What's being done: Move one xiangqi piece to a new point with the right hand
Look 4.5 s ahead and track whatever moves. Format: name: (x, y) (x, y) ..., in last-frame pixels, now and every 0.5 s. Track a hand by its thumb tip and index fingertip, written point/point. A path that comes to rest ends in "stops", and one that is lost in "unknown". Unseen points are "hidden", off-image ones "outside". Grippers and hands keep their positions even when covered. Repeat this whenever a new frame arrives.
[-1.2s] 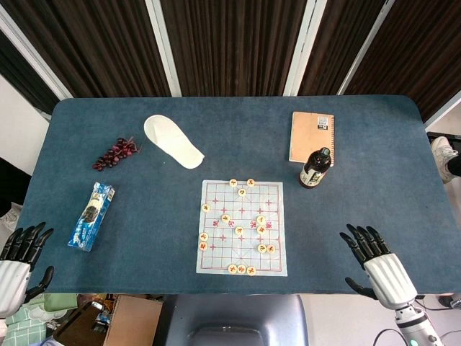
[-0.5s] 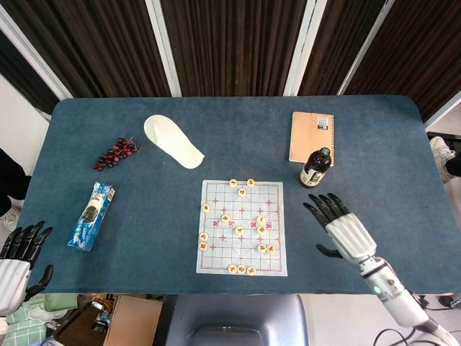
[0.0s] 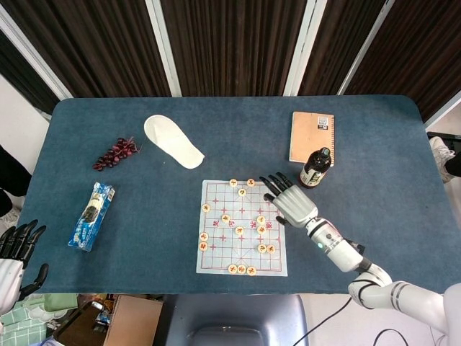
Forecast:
round wooden xiangqi piece: (261, 220) (261, 220) (261, 220) (261, 220) (260, 218) (253, 215) (244, 211) stops
left robot hand: (46, 265)/(45, 226) (44, 265)/(43, 227) (44, 265)/(43, 227) (43, 265)/(42, 226) (42, 265)/(41, 226) (40, 265)/(38, 226) (38, 265)/(35, 226) (36, 265)/(34, 226) (36, 266)/(32, 227) (41, 266)/(39, 228)
right robot hand: (277, 218)/(264, 197) (270, 221)/(260, 204) (266, 223)/(257, 209) (264, 224)/(255, 211) (262, 223)/(254, 210) (255, 220)/(248, 207) (246, 217)/(240, 203) (247, 215)/(239, 202) (258, 218)/(246, 195) (331, 249)/(326, 208)

